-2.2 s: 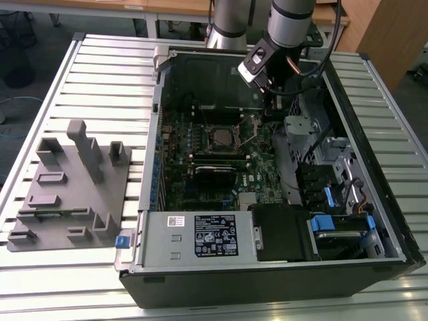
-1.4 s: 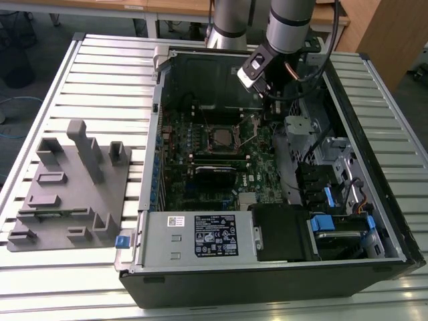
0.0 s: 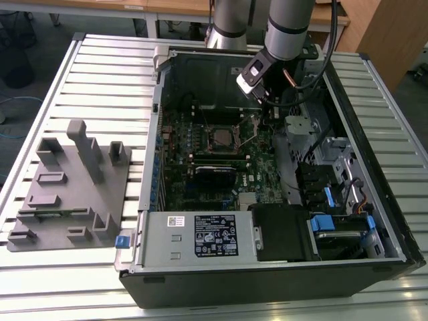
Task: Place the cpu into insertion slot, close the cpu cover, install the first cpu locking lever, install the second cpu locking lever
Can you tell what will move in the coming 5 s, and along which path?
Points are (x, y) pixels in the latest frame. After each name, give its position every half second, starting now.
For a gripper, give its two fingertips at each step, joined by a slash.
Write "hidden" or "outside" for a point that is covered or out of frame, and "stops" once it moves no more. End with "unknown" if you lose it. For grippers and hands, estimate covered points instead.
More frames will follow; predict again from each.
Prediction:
metal cpu cover: (247, 132) (247, 132) (245, 131) (243, 129) (236, 131) (229, 134) (223, 138) stops
black robot gripper: (263, 130)/(263, 128) (262, 130)/(262, 128) (258, 131)/(258, 128) (253, 131)/(253, 128) (248, 131)/(248, 128) (242, 131)/(242, 128) (238, 131)/(238, 128) (238, 131)/(238, 128) (237, 131)/(237, 128) (236, 131)/(236, 128) (232, 131)/(232, 129)

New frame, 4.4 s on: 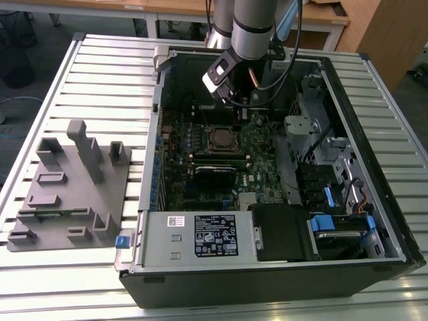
black robot gripper: (237, 131)/(237, 128) (233, 131)/(233, 129) (229, 132)/(229, 129) (226, 132)/(226, 129) (224, 133)/(224, 130) (223, 134)/(223, 131) stops

